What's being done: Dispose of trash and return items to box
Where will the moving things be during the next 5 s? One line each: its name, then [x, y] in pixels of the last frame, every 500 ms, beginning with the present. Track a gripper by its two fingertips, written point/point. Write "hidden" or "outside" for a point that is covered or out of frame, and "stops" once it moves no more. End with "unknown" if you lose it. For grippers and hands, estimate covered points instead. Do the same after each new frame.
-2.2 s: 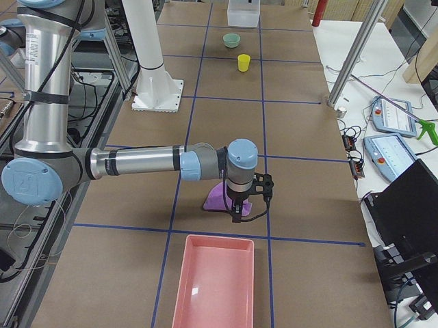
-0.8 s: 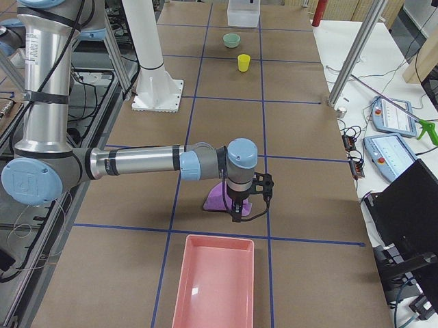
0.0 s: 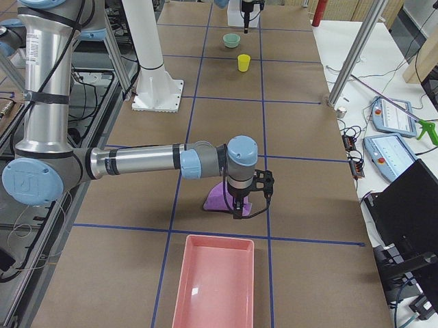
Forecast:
yellow cup: [244, 63] [244, 63] [244, 63] [247, 55] [251, 45] [255, 35] [258, 8] [252, 2] [250, 2] stops
robot's left gripper: [245, 31]/[245, 37] [239, 47]/[240, 54] [242, 53]/[243, 59] [244, 57]/[244, 61] [244, 59]/[244, 59] [254, 34]/[254, 34] [258, 6]/[258, 6] outside [249, 2]/[248, 2] stops
robot's right gripper: [238, 194]/[237, 216] [237, 193]/[237, 215] [237, 194]/[237, 216] [237, 194]/[237, 216] [237, 193]/[237, 215] [240, 187]/[239, 209] [244, 175]/[242, 195] [240, 175]/[238, 195] [237, 180]/[234, 199] [233, 183]/[231, 202] [231, 187]/[229, 205]

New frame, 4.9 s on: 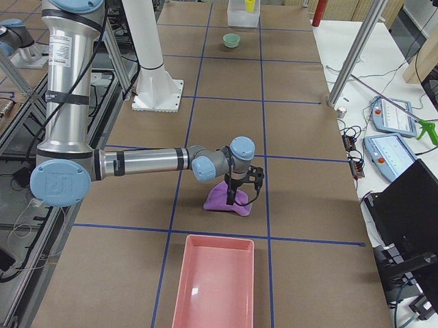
purple cloth: [226, 200] [226, 200] [226, 199] [223, 205] [213, 239] [204, 276] [207, 293] [209, 299] stops
robot's left gripper: [249, 4]/[249, 4] [251, 3]/[250, 5] outside/[252, 3] outside outside/[257, 4] [259, 7]/[259, 12] [253, 19]/[252, 24] [239, 32]/[238, 37] [234, 37]/[233, 42] [232, 41]/[232, 42] [232, 37]/[232, 37]
robot's right gripper: [231, 185]/[229, 204] [231, 190]/[229, 204] [229, 193]/[229, 194] [227, 194]/[227, 195] [221, 218]/[221, 219] [210, 269]/[210, 271] [212, 279]/[212, 290] [235, 243]/[235, 271] [242, 228]/[242, 255] [242, 224]/[243, 250] [244, 220]/[244, 247]

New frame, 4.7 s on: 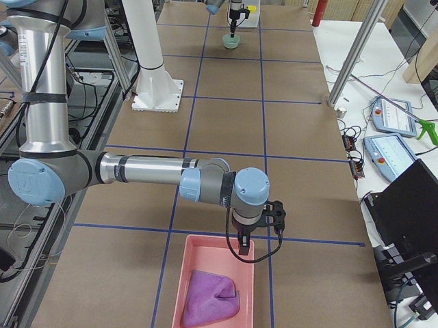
pale green bowl: [231, 41] [236, 28] [241, 14] [244, 1] [241, 1] [239, 0] [240, 3] [241, 5] stops
robot's left gripper: [231, 41]/[231, 41] [235, 32]/[235, 32] [243, 13]/[243, 13] [246, 0]/[246, 1] [242, 2]/[242, 2] [240, 3]/[240, 3] [242, 4]/[241, 4] [241, 4]/[241, 4] [245, 2]/[243, 4] outside outside
robot's right gripper: [243, 223]/[243, 249] [244, 218]/[244, 244] [247, 211]/[247, 237] [248, 206]/[248, 230] [248, 204]/[248, 229] [248, 204]/[248, 229] [248, 203]/[248, 227] [248, 203]/[248, 227] [248, 201]/[248, 225] [250, 189]/[249, 212] [248, 186]/[247, 209]

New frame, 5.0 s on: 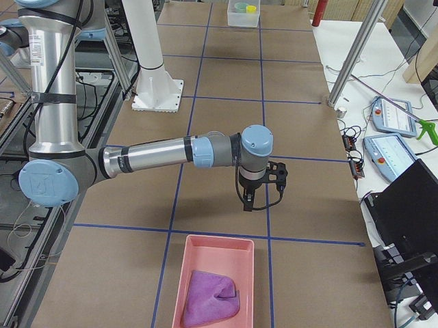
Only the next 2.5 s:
robot's left gripper: outside outside outside/[241, 1] stops
robot's right gripper: [248, 186]/[247, 209] [243, 194]/[243, 217] [240, 199]/[240, 222] stops

